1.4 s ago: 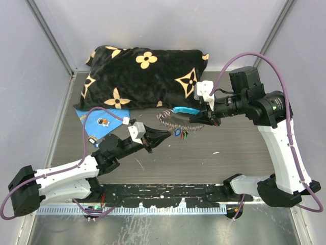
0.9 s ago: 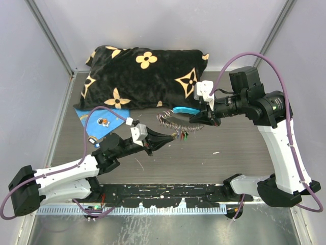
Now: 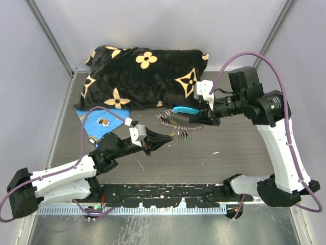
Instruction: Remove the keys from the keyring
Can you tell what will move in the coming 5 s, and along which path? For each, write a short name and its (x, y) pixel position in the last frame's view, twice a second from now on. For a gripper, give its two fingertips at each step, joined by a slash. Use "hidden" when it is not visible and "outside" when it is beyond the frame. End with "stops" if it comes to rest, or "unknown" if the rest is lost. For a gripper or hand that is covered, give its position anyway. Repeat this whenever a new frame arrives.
robot's left gripper: (172, 138)/(172, 138) (170, 136)/(170, 136) (170, 135)/(170, 136) (167, 137)/(168, 141) (169, 135)/(170, 140) (173, 139)/(174, 142) (173, 132)/(174, 134) (174, 135)/(175, 136) (174, 133)/(177, 134) (174, 129)/(176, 130) (173, 127)/(175, 128)

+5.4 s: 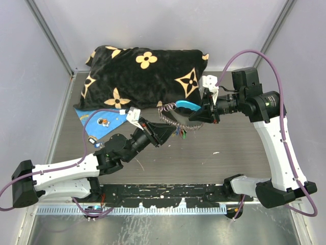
robot's left gripper: (173, 125)/(175, 126) (174, 124)/(177, 125) (175, 124)/(176, 124) (173, 125)/(174, 125) (159, 127)/(164, 129) (169, 131)/(172, 134) (170, 125)/(173, 127) (171, 125)/(174, 126) (173, 124)/(175, 125) stops

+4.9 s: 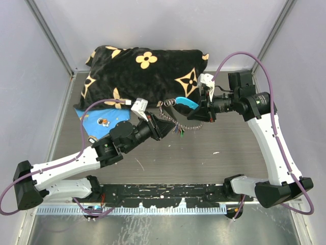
large keyring with blue handle and keys: (181, 115) (181, 115) (181, 115) (181, 116) (179, 120) (176, 125) (174, 130) (174, 134) (177, 137) (178, 139) (177, 143)
robot's left gripper: (173, 123)/(175, 123) (173, 123)/(175, 123) (174, 123)/(176, 124) (174, 124)/(174, 124) (170, 129)/(171, 129) (167, 133)/(168, 133) (164, 137)/(165, 137) (165, 142)/(165, 142) (166, 142)/(166, 142) (168, 143)/(168, 143) (168, 143)/(169, 143)
robot's right gripper: (188, 117)/(188, 116) (188, 117)/(188, 116) (188, 117)/(188, 116) (188, 118)/(188, 117) (186, 123)/(186, 123) (183, 128)/(183, 127) (181, 132)/(181, 131) (180, 135)/(180, 133) (178, 136)/(177, 135) stops

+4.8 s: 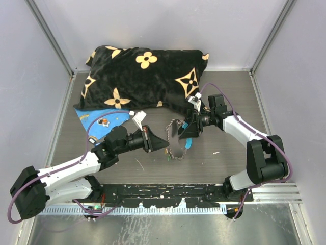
large keyring with blue handle and keys: (178, 140) (173, 148) (167, 158) (161, 168) stops
robot's left gripper: (168, 143)/(168, 143) (170, 142)/(170, 142) (171, 143)/(172, 143) (167, 146)/(168, 146) (156, 147)/(160, 147) (151, 150)/(155, 149) (146, 146)/(150, 146) (144, 149)/(148, 148) (148, 155)/(149, 155) (150, 160)/(151, 159) (151, 161)/(152, 161)
robot's right gripper: (179, 137)/(177, 133) (179, 137)/(176, 133) (179, 137)/(177, 133) (179, 137)/(178, 129) (179, 143)/(178, 136) (171, 148)/(172, 144) (160, 151)/(161, 151) (158, 154)/(160, 153) (157, 154)/(159, 154) stops

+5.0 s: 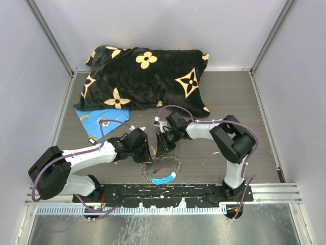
large keyring with blue handle and keys: (161, 168) (161, 165) (161, 161) (176, 157) (178, 146) (176, 147) (178, 151) (182, 152) (180, 152) (182, 152) (179, 152)
robot's left gripper: (151, 161)/(152, 161) (150, 158)/(153, 158) (143, 149)/(148, 148) (147, 146)/(152, 146) (157, 145)/(162, 149) (172, 147)/(175, 158) (173, 150)/(176, 158) (174, 152)/(177, 160) (176, 149)/(179, 156) (179, 148)/(182, 152) (176, 150)/(176, 150)
robot's right gripper: (157, 157)/(158, 156) (157, 157)/(157, 157) (157, 148)/(157, 148) (170, 149)/(170, 149) (179, 141)/(179, 141) (181, 146)/(181, 146) stops

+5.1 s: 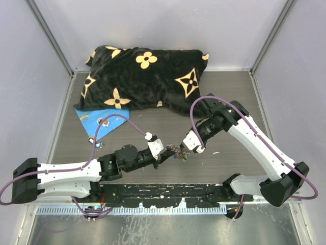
large keyring with blue handle and keys: (178, 152) (178, 155) (177, 155) (175, 156) (165, 162) (161, 157) (160, 149) (159, 146) (163, 144) stops
robot's left gripper: (175, 151)/(175, 151) (173, 154)/(173, 155) (171, 156)/(171, 157) (170, 157)/(170, 158) (167, 161)/(167, 162) (164, 153)/(164, 153) (164, 145)/(164, 145) (166, 142)/(166, 141) (167, 137)/(167, 137) stops
robot's right gripper: (181, 146)/(181, 146) (179, 149)/(179, 149) (177, 150)/(177, 150) (176, 150)/(176, 149) (177, 150)/(174, 144) (175, 158)/(171, 151) (170, 153)/(168, 146) (167, 148)/(166, 141) (167, 145)/(166, 138) (169, 141)/(168, 135) (169, 139)/(168, 134)

